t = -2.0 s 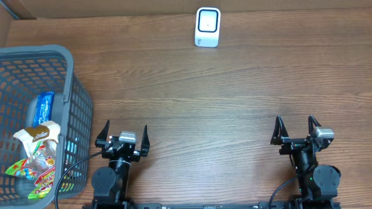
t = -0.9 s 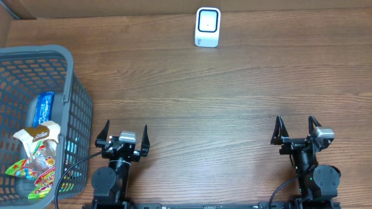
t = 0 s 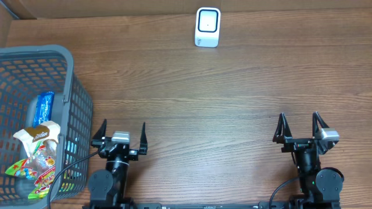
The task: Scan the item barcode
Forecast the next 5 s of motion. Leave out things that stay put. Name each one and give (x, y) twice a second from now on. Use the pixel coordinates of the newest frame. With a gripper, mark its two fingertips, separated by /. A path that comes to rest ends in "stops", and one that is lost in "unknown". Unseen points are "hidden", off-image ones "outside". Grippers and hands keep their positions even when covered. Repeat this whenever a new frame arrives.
green Haribo candy bag: (35, 173) (35, 173) (35, 173) (35, 173) (35, 173) (35, 173) (35, 173) (35, 173) (36, 174) (40, 166) (16, 110)
robot's left gripper: (108, 120)/(140, 123) (95, 117)/(132, 119) (83, 100)/(126, 104) (67, 68)/(115, 75) (51, 61)/(103, 68) (56, 65)/(103, 65) outside (17, 182)/(32, 148) (46, 183)/(52, 166) (51, 165)/(51, 164) (18, 103)/(18, 103)
robot's right gripper: (282, 114)/(313, 113) (286, 112)/(320, 110) (301, 112)/(340, 109) (309, 100)/(350, 96) (294, 77)/(332, 74) (280, 70)/(314, 71) (274, 68)/(306, 70) (272, 69)/(303, 72) (272, 71)/(303, 74) stops

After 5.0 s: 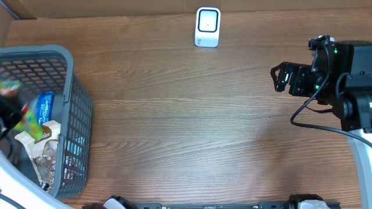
green Haribo candy bag: (16, 110) (122, 80) (169, 107) (188, 118) stops
beige and brown snack pouch: (44, 153) hidden (44, 153) (44, 153) (44, 153) (44, 153) (44, 153) (43, 152) (42, 147) (64, 92) (124, 86)
robot's left gripper: (18, 103)/(18, 103) (128, 87)/(128, 87) (177, 109)/(186, 110) (148, 71)/(162, 71) (36, 104)/(64, 90) (12, 142)/(36, 115) (29, 152)/(49, 127) (52, 160)/(69, 143) (59, 148)/(59, 148) (38, 86)/(38, 86) (146, 83)/(146, 83)

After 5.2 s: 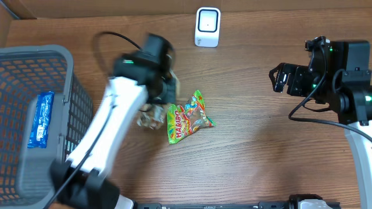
beige and brown snack pouch: (157, 100) (155, 120) (146, 117) stops
teal packet: (73, 157) (73, 157) hidden (74, 157) (78, 157) (80, 158) (81, 158) (81, 158) (82, 159) (82, 158) (96, 124)
robot's left gripper: (166, 99)/(166, 99) (160, 103)/(177, 104) (62, 84)/(86, 73) (6, 153)/(19, 128) (70, 161)/(83, 139) (73, 162)/(80, 150) (61, 147)/(61, 147) (36, 147)/(52, 125) (79, 171)/(91, 147) (79, 158)/(79, 158) (25, 106)/(25, 106)

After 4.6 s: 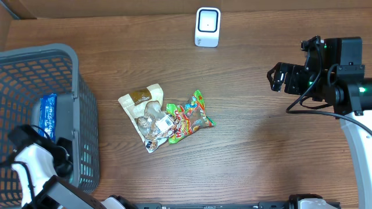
teal packet: (81, 158) (100, 115) (134, 105) (165, 131) stops
blue cookie packet: (46, 122) hidden hidden (46, 122) (46, 122) (46, 122) (46, 122) (45, 120) (44, 120) (44, 118) (29, 100)
robot's left gripper: (75, 156)/(75, 156) (34, 87)/(34, 87) (154, 91)/(154, 91) (153, 110)/(174, 108) (49, 91)/(81, 72) outside/(25, 97) (30, 125)/(52, 115) (27, 118)/(48, 109) (38, 122)/(54, 115) (48, 122)/(48, 122) (29, 89)/(29, 89)

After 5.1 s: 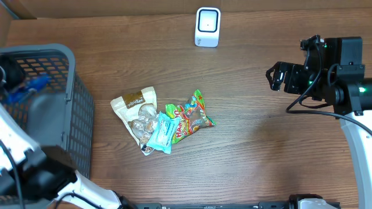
blue cookie packet: (22, 92) (70, 130) (70, 130) (70, 130) (70, 130) (64, 125) (34, 90) (113, 94) (160, 102) (159, 112) (159, 112)
robot's left gripper: (21, 73)/(21, 73) (86, 54)/(87, 53) (21, 88)/(46, 72) (33, 118)/(51, 103) (63, 131)/(78, 122) (71, 128)/(72, 127) (24, 82)/(24, 82) (120, 65)/(121, 65) (160, 108)/(165, 107) (148, 102)/(167, 100) (125, 125)/(147, 122)

